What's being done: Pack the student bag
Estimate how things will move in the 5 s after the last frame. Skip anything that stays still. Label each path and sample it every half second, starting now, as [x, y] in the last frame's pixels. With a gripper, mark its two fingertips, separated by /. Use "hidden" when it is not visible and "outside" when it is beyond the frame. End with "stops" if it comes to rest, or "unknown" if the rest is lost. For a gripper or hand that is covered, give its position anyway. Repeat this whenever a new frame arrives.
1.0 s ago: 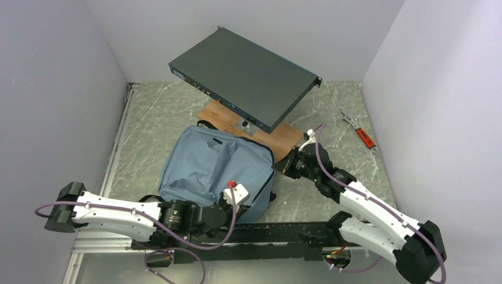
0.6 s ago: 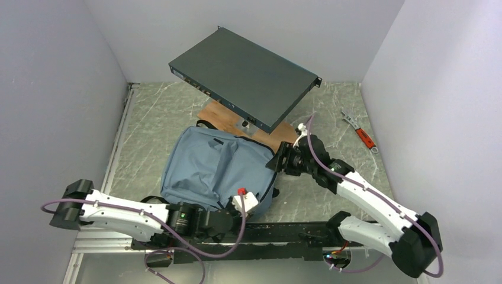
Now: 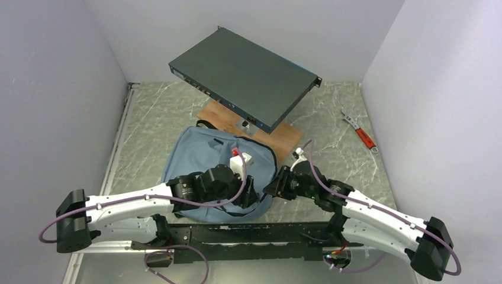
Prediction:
blue backpack: [220, 174] [220, 174] [220, 174] [221, 174] [222, 173] [222, 173] [216, 172] [215, 171] [200, 164] [179, 154] [185, 145]
robot's left gripper: [249, 191]/[259, 198] [247, 199]/[256, 199] [251, 206]/[259, 202] [253, 196]/[253, 196] [227, 200]/[227, 200] [207, 200]/[225, 197] [237, 179]/[254, 194] [251, 179]/[255, 184] [217, 164]/[218, 164] [155, 130]/[155, 130] [168, 81]/[168, 81]
robot's right gripper: [265, 189]/[269, 191] [268, 190]/[268, 190] [267, 191]/[268, 191] [268, 190]/[268, 190] [276, 180]/[276, 180] [275, 182]/[276, 182] [262, 184]/[262, 184] [254, 177]/[254, 176] [272, 161]/[280, 156] [286, 158]/[296, 155] [285, 159]/[296, 156]

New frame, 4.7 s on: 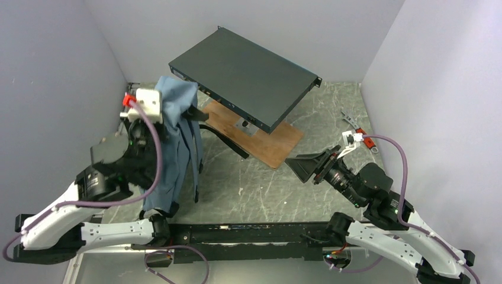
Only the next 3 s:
blue backpack: [173, 145] [197, 145] [205, 146] stops
robot's left gripper: [154, 104]/[154, 104] [185, 98]/[186, 98] [182, 130]/[182, 129] [183, 131]/[197, 130] [175, 128]/[202, 128] [132, 109]/[165, 112] [77, 64]/[122, 71]
robot's right gripper: [286, 158]/[296, 155] [284, 161]/[295, 158] [259, 168]/[271, 165] [246, 168]/[259, 162] [241, 165]/[255, 156] [258, 142]/[280, 133] [323, 92]/[352, 87]

